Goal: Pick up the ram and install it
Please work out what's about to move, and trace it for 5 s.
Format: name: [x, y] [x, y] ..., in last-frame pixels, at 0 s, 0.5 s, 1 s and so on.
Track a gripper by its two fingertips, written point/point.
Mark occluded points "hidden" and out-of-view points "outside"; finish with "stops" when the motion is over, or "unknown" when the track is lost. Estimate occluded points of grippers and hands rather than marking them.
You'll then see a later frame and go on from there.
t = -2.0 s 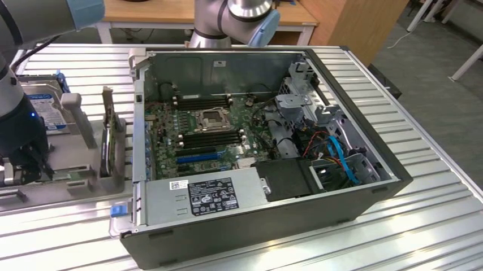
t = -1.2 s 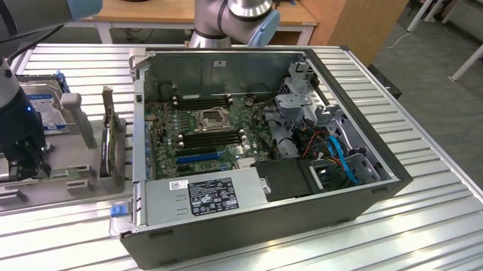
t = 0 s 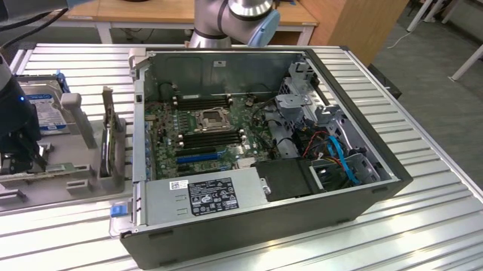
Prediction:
green RAM stick: [28, 172] [26, 169] [24, 166] [22, 163] [20, 160] [18, 157] [17, 154] [16, 151] [14, 148] [13, 146] [12, 143]
black robot gripper: [37, 172]/[38, 168] [34, 169]/[36, 165] [32, 166]/[33, 162] [29, 163]/[31, 160] [27, 161]/[29, 157] [25, 158]/[26, 154] [22, 154]/[23, 151] [19, 151]/[21, 147] [17, 148]/[18, 145] [14, 145]/[16, 141] [12, 142]/[14, 138]

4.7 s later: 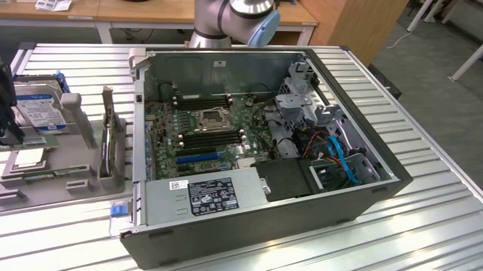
green RAM stick: [13, 145] [11, 141] [10, 138] [9, 134] [8, 130] [7, 126] [6, 123] [5, 118] [4, 115] stops
black robot gripper: [14, 144]/[15, 140] [11, 140]/[13, 137] [9, 137]/[10, 133] [6, 134]/[8, 130] [4, 130]/[5, 126] [2, 126]/[3, 123] [1, 123]/[2, 119] [0, 118]/[1, 115] [0, 115]/[0, 111] [0, 115]/[0, 111] outside

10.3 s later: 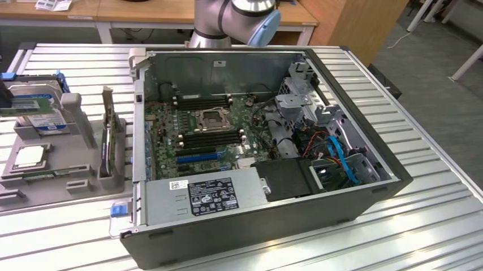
green RAM stick: [4, 108] [5, 108] [5, 108] [6, 107] [8, 107] [9, 107] [12, 107] [15, 106] [19, 106] [23, 106] [28, 106]
black robot gripper: [2, 108]/[4, 104] [6, 107]/[8, 103] [10, 107]/[11, 103] [14, 106]/[16, 103] [18, 106]/[20, 102] [22, 106]/[23, 102] [26, 106]/[27, 102] [30, 106]/[32, 102] [35, 105]/[36, 102] [39, 105]/[41, 101] [44, 105]/[46, 101]

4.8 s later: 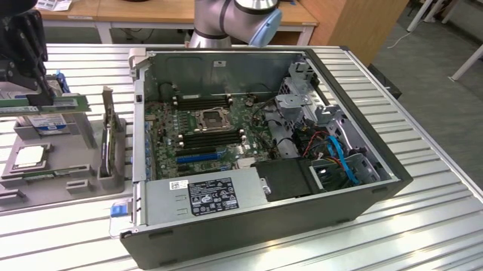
green RAM stick: [26, 106] [31, 106] [36, 105] [42, 105] [48, 105] [54, 105] [61, 104] [67, 104] [74, 104] [82, 103] [89, 103]
black robot gripper: [42, 105]/[44, 101] [47, 105]/[49, 101] [52, 104]/[54, 100] [58, 104]/[60, 100] [65, 104]/[66, 100] [71, 103]/[72, 100] [77, 103]/[78, 99] [83, 103]/[85, 99] [90, 102]/[91, 99] [97, 102]/[99, 98] [105, 102]/[106, 98]

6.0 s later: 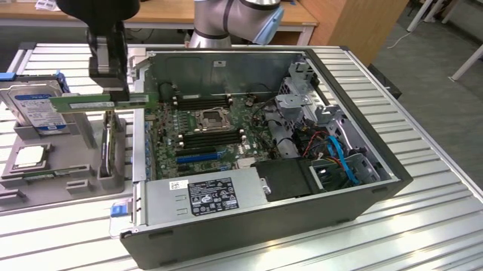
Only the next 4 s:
green RAM stick: [105, 102] [112, 102] [120, 102] [128, 101] [135, 100] [142, 100] [149, 100] [158, 99] [168, 99]
black robot gripper: [120, 101]/[121, 97] [128, 100]/[128, 97] [135, 100]/[136, 96] [143, 99]/[144, 96] [150, 99]/[151, 95] [157, 99]/[158, 95] [165, 98]/[166, 94] [174, 98]/[175, 94] [183, 97]/[184, 93]

